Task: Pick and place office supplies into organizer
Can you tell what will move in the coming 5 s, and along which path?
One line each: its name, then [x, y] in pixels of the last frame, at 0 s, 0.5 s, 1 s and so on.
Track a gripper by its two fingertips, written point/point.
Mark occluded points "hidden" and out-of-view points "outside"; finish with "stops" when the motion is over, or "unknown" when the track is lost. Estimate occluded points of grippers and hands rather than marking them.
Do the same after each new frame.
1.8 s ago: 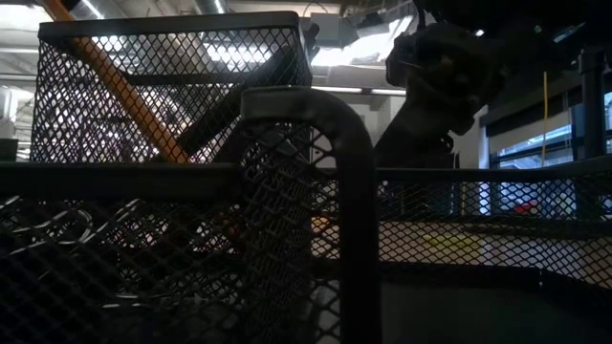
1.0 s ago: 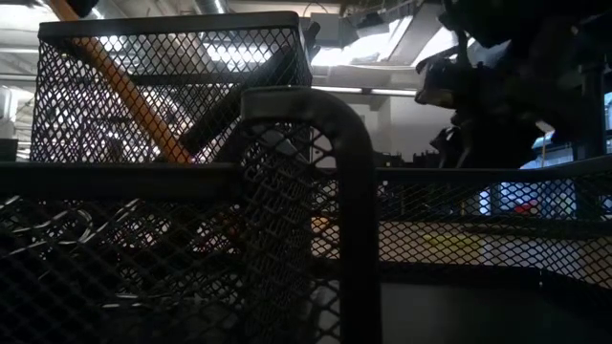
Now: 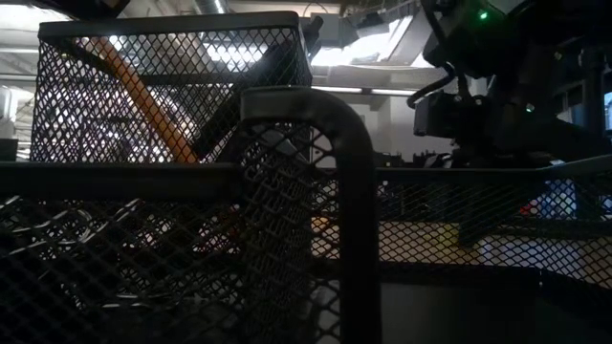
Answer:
yellow sticky note pad: [451, 243] [450, 240] [418, 216] [312, 135] [268, 92] [262, 82] [258, 76] hidden hidden hidden hidden
left gripper: [88, 21]/[111, 19] [82, 18]/[114, 17] outside [199, 32]/[230, 26] [247, 64]/[274, 57] [248, 69]/[269, 64] [248, 64]/[266, 60] [246, 41]/[267, 39] [244, 19]/[268, 17] outside outside
right gripper: [453, 237]/[465, 246] [452, 236]/[458, 244] [420, 213]/[425, 222] [317, 133]/[323, 143] [278, 92]/[284, 102] [274, 85]/[280, 96] [280, 90]/[287, 102] [300, 115]/[310, 126] [320, 140]/[333, 151] [334, 161]/[348, 170] [339, 171]/[354, 180]

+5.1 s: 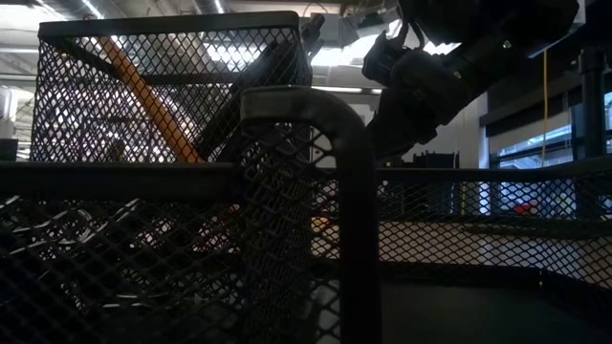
orange pencil: [164, 126] [211, 135] [229, 140] [239, 144] [244, 145] stops
yellow sticky note pad: hidden [126, 71] [105, 53] [79, 32] [68, 33] [68, 49] [67, 65] [102, 91] [121, 108] [124, 107] [138, 99]
black mesh desk organizer: [287, 210] [303, 206] [315, 201] [326, 195] stops
left gripper: outside [115, 55]/[88, 92] [80, 35]/[78, 88] [36, 10]/[65, 84] [20, 4]/[53, 91] [22, 12]/[43, 105] [24, 19]/[33, 118] [81, 48]/[65, 137] [114, 65]/[83, 148] [117, 65]/[83, 146] [131, 60]/[91, 135]

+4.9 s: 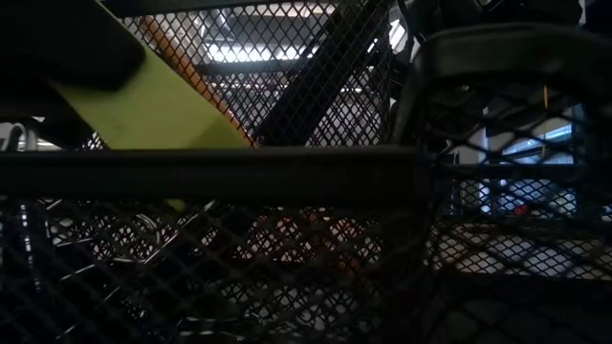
yellow sticky note pad: [141, 101] [130, 88] [129, 126] [128, 164] [183, 193] [238, 222] [260, 234] stops
left gripper: [135, 65]/[92, 136] [117, 40]/[86, 134] [126, 44]/[140, 122] [136, 48]/[194, 111] [155, 58]/[157, 107] [174, 68]/[120, 103] [124, 36]/[73, 54] [67, 0]/[40, 8] [158, 24]/[187, 46] [196, 100]/[222, 91] [258, 139]/[279, 129]
right gripper: [339, 172]/[354, 181] [339, 172]/[354, 181] [339, 172]/[354, 181] [339, 172]/[354, 181] [339, 172]/[354, 181] [339, 172]/[354, 181] [339, 172]/[354, 181] [339, 172]/[354, 181] [339, 172]/[354, 181] [368, 191]/[392, 197] [440, 191]/[467, 197]

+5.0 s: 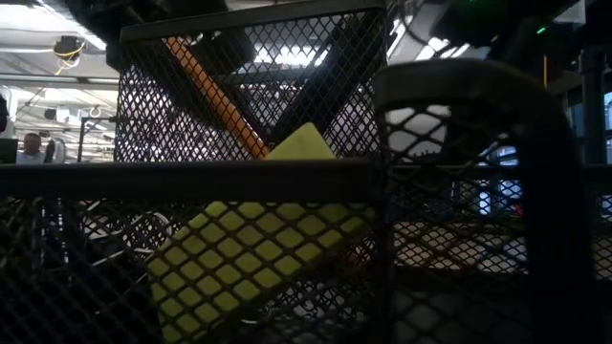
left gripper: [258, 139]/[279, 129] [275, 139]/[300, 131] [282, 139]/[308, 132] stops
right gripper: [440, 191]/[467, 197] [495, 195]/[521, 200] [531, 211]/[557, 216] [539, 228]/[565, 233] [543, 232]/[566, 237] [544, 232]/[563, 236] [538, 224]/[554, 228] [530, 221]/[545, 225] [524, 224]/[540, 228] [519, 226]/[534, 230] [515, 226]/[531, 230]

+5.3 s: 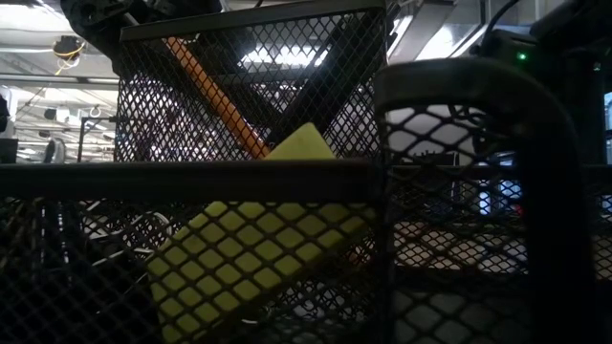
left gripper: [284, 140]/[310, 134] [293, 156]/[321, 148] [302, 171]/[333, 163] [313, 185]/[345, 177] [325, 197]/[360, 191] [334, 207]/[368, 201] [339, 215]/[373, 208] [342, 218]/[373, 212] [342, 218]/[373, 212] [339, 212]/[371, 206] [322, 168]/[352, 163]
right gripper: [514, 225]/[530, 228] [493, 222]/[508, 227] [472, 219]/[487, 225] [458, 218]/[473, 224] [455, 218]/[470, 224] [453, 218]/[469, 224] [453, 218]/[469, 224] [453, 218]/[469, 224] [453, 218]/[471, 224] [453, 218]/[476, 224] [443, 205]/[467, 211]

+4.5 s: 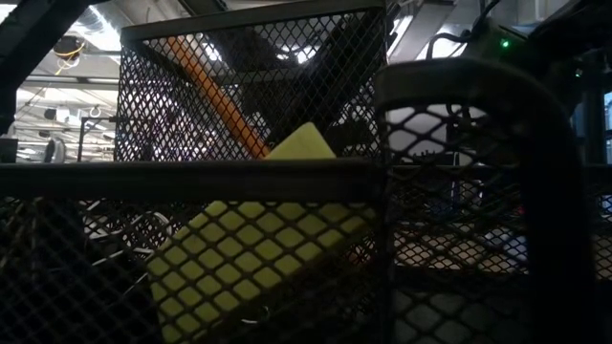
left gripper: [339, 212]/[371, 206] [322, 168]/[352, 163] [305, 124]/[334, 119] [296, 103]/[325, 99] [292, 89]/[320, 87] [292, 84]/[320, 81] [292, 84]/[320, 81] [292, 84]/[320, 81] [303, 75]/[329, 73] [311, 69]/[335, 67] [309, 72]/[334, 69]
right gripper: [453, 218]/[476, 224] [443, 205]/[467, 211] [432, 192]/[457, 198] [371, 137]/[393, 145] [309, 78]/[328, 87] [301, 53]/[320, 63] [301, 55]/[320, 65] [295, 63]/[315, 73] [282, 80]/[301, 88] [275, 89]/[295, 95] [272, 93]/[291, 99]

